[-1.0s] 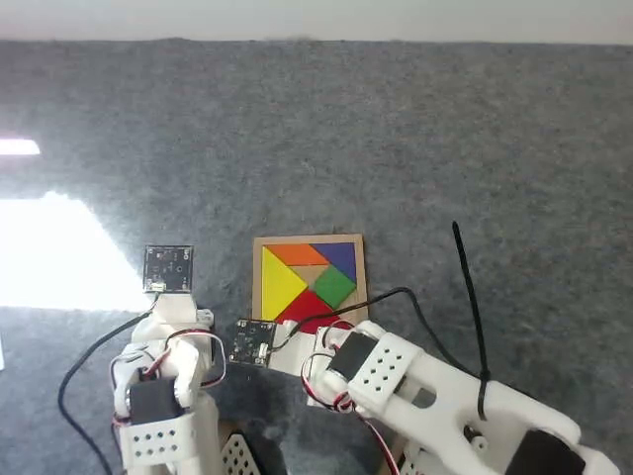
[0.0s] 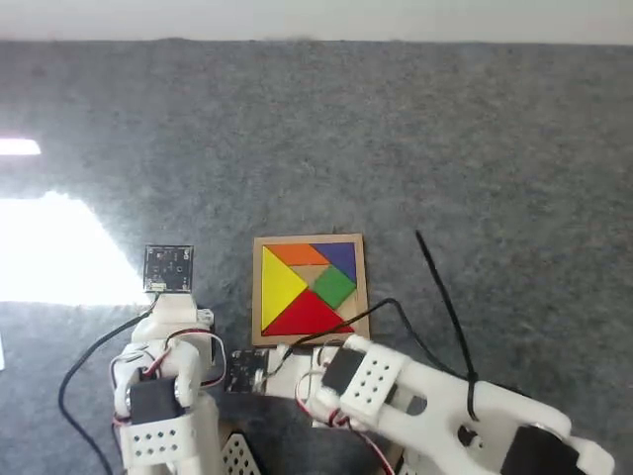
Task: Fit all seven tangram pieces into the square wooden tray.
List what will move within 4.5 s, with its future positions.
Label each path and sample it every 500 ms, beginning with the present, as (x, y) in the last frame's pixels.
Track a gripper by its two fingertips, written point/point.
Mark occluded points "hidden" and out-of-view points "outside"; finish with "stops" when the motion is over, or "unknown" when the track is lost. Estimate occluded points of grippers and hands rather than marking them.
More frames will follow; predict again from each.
right gripper: (334, 390)/(338, 372) (340, 341)/(349, 326) (342, 310)/(356, 295) (339, 304)/(356, 287) (358, 285)/(376, 269) (420, 284)/(439, 275) (460, 320)/(471, 316) (474, 326)/(484, 323) stops

